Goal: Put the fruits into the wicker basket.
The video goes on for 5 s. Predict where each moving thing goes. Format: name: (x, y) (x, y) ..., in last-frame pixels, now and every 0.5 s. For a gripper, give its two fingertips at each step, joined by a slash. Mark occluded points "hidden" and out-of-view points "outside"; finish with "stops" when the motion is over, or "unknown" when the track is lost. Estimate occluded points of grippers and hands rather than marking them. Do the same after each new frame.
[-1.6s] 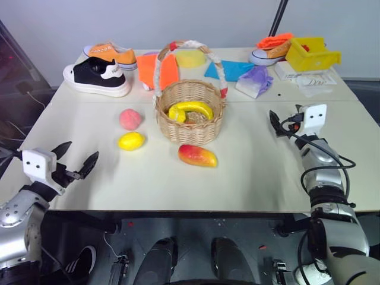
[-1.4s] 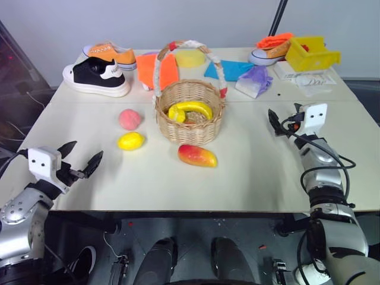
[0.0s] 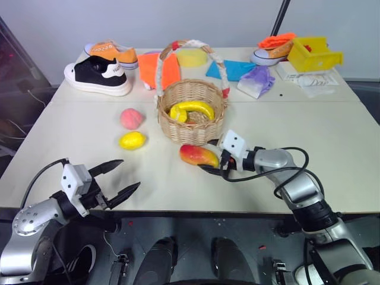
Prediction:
red and yellow mango: (198, 156) (198, 157) (202, 155) (187, 89) (195, 105) (199, 115) stops
yellow lemon: (131, 141) (131, 141) (131, 141) (131, 141) (131, 141) (131, 141) (132, 140) (133, 135) (142, 110) (174, 93) (187, 107)
left gripper: (123, 160)/(140, 182) (125, 160)/(142, 182) (124, 158)/(141, 180) (116, 137)/(137, 154) (112, 130)/(135, 143) (113, 124)/(136, 135) (129, 126)/(148, 139) (126, 127)/(143, 139) (135, 106)/(155, 116) (165, 87)/(187, 96) (125, 95)/(149, 105)
right gripper: (198, 165)/(207, 142) (194, 165)/(200, 148) (199, 163)/(205, 147) (183, 98)/(194, 83) (199, 131)/(211, 108) (213, 167)/(222, 138) (214, 172)/(223, 142) (214, 170)/(223, 141) (215, 158)/(226, 130) (220, 132)/(236, 108) (217, 140)/(232, 114)

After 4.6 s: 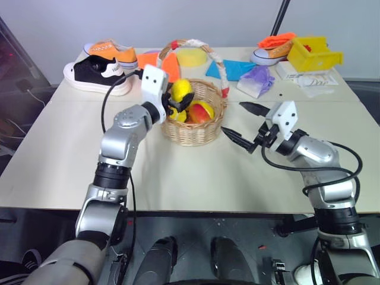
red and yellow mango: (199, 115) (201, 115) (201, 115) (200, 115) (199, 115) (199, 115) (200, 115) (199, 116) (213, 113) (245, 107) (296, 112)
yellow lemon: (181, 91) (188, 110) (188, 110) (187, 110) (186, 110) (186, 110) (186, 110) (185, 110) (199, 107) (232, 98) (285, 99)
pink peach: hidden (133, 119) (132, 115) (131, 111) (129, 107) (164, 102) (200, 95) (202, 95) (217, 92) (253, 85) (310, 90)
wicker basket: (191, 105) (191, 105) (191, 105) (191, 105) (191, 105) (191, 105) (191, 105) (191, 105) (205, 102) (241, 93) (293, 95)
yellow banana: (194, 109) (194, 109) (194, 109) (194, 109) (194, 109) (194, 109) (194, 109) (194, 109) (207, 107) (240, 100) (292, 102)
small yellow fruit: (178, 115) (178, 115) (177, 115) (176, 115) (176, 115) (175, 115) (176, 115) (175, 115) (188, 112) (219, 103) (269, 102)
left gripper: (172, 84)/(194, 93) (113, 97)/(137, 107) (105, 101)/(128, 108) (112, 101)/(134, 108) (119, 102)/(140, 107) (150, 87)/(173, 94) (173, 77)/(196, 88) (131, 107)/(152, 125) (115, 124)/(136, 141) (133, 123)/(150, 142) (160, 121)/(172, 142)
right gripper: (221, 126)/(239, 103) (216, 144)/(230, 117) (211, 152)/(224, 125) (207, 153)/(219, 125) (202, 154)/(215, 126) (208, 138)/(224, 113) (214, 119)/(234, 97) (217, 97)/(241, 81) (229, 89)/(248, 80) (272, 84)/(281, 80) (328, 96)/(333, 94)

